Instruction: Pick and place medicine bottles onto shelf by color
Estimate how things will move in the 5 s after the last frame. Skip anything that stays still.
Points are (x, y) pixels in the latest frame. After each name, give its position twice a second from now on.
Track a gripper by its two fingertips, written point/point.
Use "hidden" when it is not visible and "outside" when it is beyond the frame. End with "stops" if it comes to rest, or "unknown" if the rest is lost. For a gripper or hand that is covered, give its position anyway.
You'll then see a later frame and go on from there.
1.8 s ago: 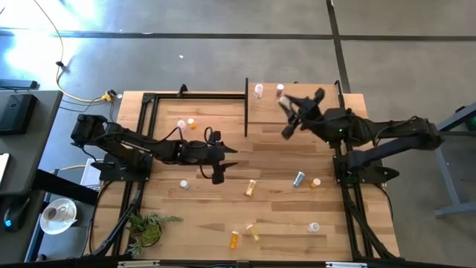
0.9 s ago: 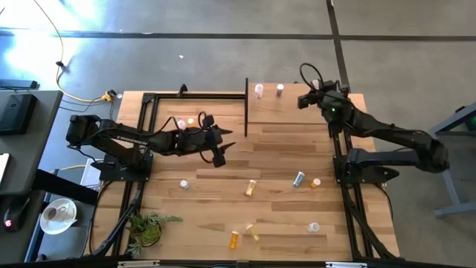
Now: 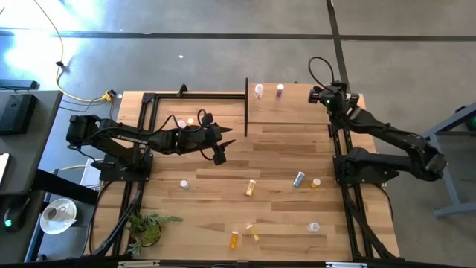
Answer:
robot's right gripper: (327, 87)/(332, 87) (324, 87)/(329, 88) (324, 89)/(329, 89) (323, 87)/(331, 88) (322, 85)/(330, 85) (309, 92)/(317, 89) (294, 119)/(300, 113) (288, 140)/(292, 135) (282, 156)/(284, 151) (290, 163)/(293, 157) (301, 177)/(306, 173)

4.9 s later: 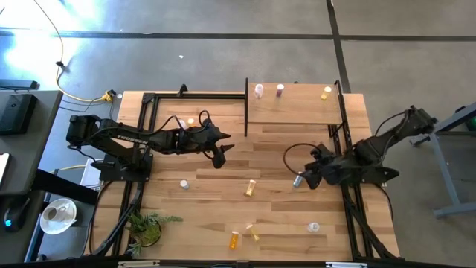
orange pill bottle with white cap: hidden hidden hidden hidden hidden hidden hidden hidden hidden (277, 176) (270, 167)
robot's left gripper: (231, 137)/(234, 145) (231, 137)/(234, 145) (231, 137)/(234, 145) (231, 137)/(234, 145) (231, 137)/(234, 145) (231, 136)/(235, 144) (232, 135)/(236, 144) (232, 135)/(236, 144) (233, 139)/(236, 147) (235, 145)/(237, 154) (240, 142)/(241, 151)
robot's right gripper: (301, 175)/(306, 170) (303, 186)/(310, 182) (310, 193)/(318, 189) (315, 191)/(323, 187) (314, 188)/(321, 184) (311, 184)/(319, 181) (313, 183)/(318, 181) (312, 183)/(316, 181) (301, 184)/(304, 181) (279, 182)/(281, 179) (267, 173)/(267, 169)

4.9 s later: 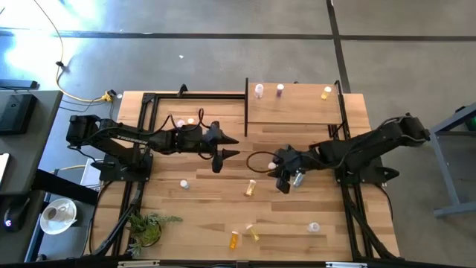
orange pill bottle with white cap: (271, 168) (266, 163) (265, 162) (263, 160) (262, 158) (262, 157) (261, 156) (261, 155) (259, 150) (257, 146) (258, 145)
robot's left gripper: (239, 143)/(240, 151) (248, 141)/(248, 150) (258, 151)/(258, 160) (262, 152)/(262, 161) (263, 151)/(263, 160) (263, 154)/(263, 158) (263, 155)/(263, 159) (263, 154)/(263, 158) (261, 149)/(261, 153) (259, 144)/(260, 149) (260, 144)/(260, 148)
robot's right gripper: (268, 174)/(269, 170) (263, 167)/(263, 163) (261, 166)/(262, 162) (260, 165)/(261, 161) (258, 163)/(258, 159) (258, 162)/(258, 158) (258, 162)/(258, 156) (268, 166)/(271, 157) (276, 157)/(278, 148) (269, 150)/(271, 139) (261, 147)/(263, 137)

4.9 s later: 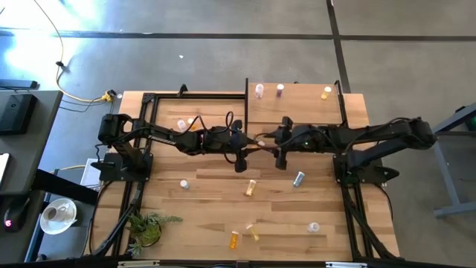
orange pill bottle with white cap: (257, 145) (259, 143) (259, 143) (259, 142) (259, 142) (265, 138) (280, 115) (299, 86) hidden hidden hidden
robot's left gripper: (260, 144)/(260, 148) (262, 142)/(262, 146) (263, 141)/(263, 146) (263, 140)/(263, 145) (263, 140)/(263, 146) (261, 135)/(262, 145) (254, 129)/(255, 139) (249, 127)/(249, 136) (245, 132)/(245, 141) stops
robot's right gripper: (262, 148)/(263, 137) (260, 146)/(263, 136) (260, 145)/(262, 138) (260, 145)/(261, 140) (260, 144)/(262, 139) (266, 137)/(267, 132) (280, 115)/(282, 111) (296, 87)/(299, 83) (305, 78)/(309, 76) (300, 84)/(304, 82) (299, 89)/(303, 88)

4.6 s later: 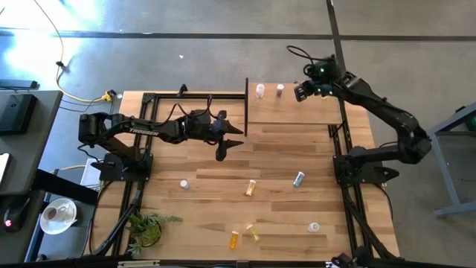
robot's left gripper: (243, 134)/(243, 142) (243, 133)/(243, 142) (243, 133)/(243, 142) (243, 133)/(243, 142) (235, 130)/(236, 139) (218, 134)/(221, 142) (196, 129)/(202, 135) (182, 122)/(189, 127) (175, 120)/(183, 123) stops
robot's right gripper: (300, 86)/(304, 84) (299, 89)/(303, 88) (299, 90)/(304, 88) (298, 87)/(305, 84) (298, 84)/(305, 80) (294, 95)/(300, 89) (289, 105)/(294, 98) stops

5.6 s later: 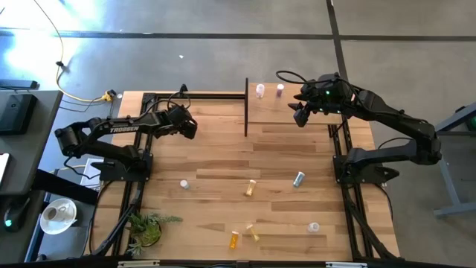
white medicine bottle: hidden hidden hidden (203, 87) (216, 84) (236, 82) hidden (260, 100) stops
robot's left gripper: (177, 123)/(184, 125) (178, 122)/(183, 125) (181, 103)/(187, 105) (195, 85)/(200, 89) (213, 79)/(218, 84) (233, 79)/(237, 84) (247, 90)/(250, 96) (256, 98)/(259, 103) stops

